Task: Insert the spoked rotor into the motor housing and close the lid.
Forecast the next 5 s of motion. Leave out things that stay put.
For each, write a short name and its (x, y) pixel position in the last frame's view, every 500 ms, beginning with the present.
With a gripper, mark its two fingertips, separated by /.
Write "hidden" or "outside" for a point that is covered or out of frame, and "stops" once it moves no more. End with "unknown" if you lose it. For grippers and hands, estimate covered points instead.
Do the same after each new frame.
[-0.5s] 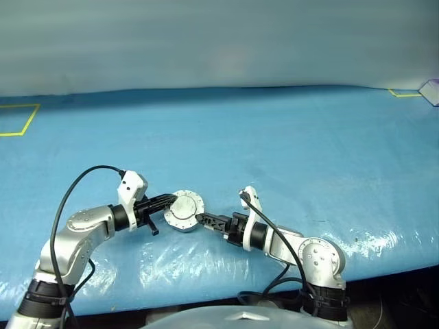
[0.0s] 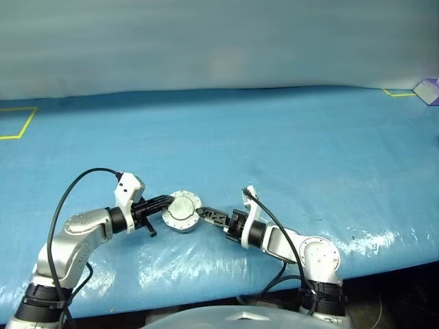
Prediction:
round silver motor housing: (182, 211) (180, 211) (179, 211) (179, 210) (198, 177) (199, 163) (184, 169) (167, 180) (168, 181) (159, 165) (150, 142)
left gripper: (175, 198)/(171, 212) (174, 197)/(170, 211) (173, 197)/(170, 211) (160, 180)/(155, 192) (156, 179)/(154, 193) (162, 173)/(164, 190) (165, 172)/(170, 191) (167, 173)/(174, 193) (168, 175)/(172, 191) (160, 159)/(162, 175) (151, 135)/(153, 149)
right gripper: (195, 210)/(199, 218) (192, 211)/(195, 219) (189, 212)/(192, 219) (190, 210)/(193, 218) (207, 177)/(208, 186) (208, 164)/(209, 173) (195, 170)/(196, 180) (180, 180)/(182, 190) (180, 181)/(182, 191) (190, 205)/(207, 193) (199, 208)/(221, 191)

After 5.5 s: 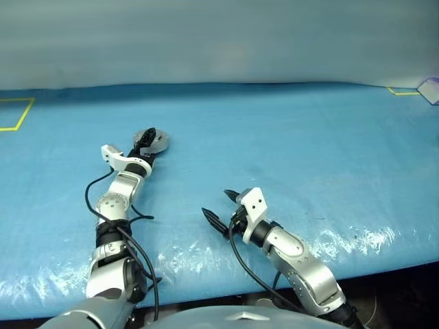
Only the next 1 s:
left gripper: (154, 127)/(155, 147) (151, 176)/(143, 192) (122, 182)/(154, 189)
right gripper: (202, 208)/(224, 191) (204, 204)/(226, 188) (224, 193)/(248, 180)

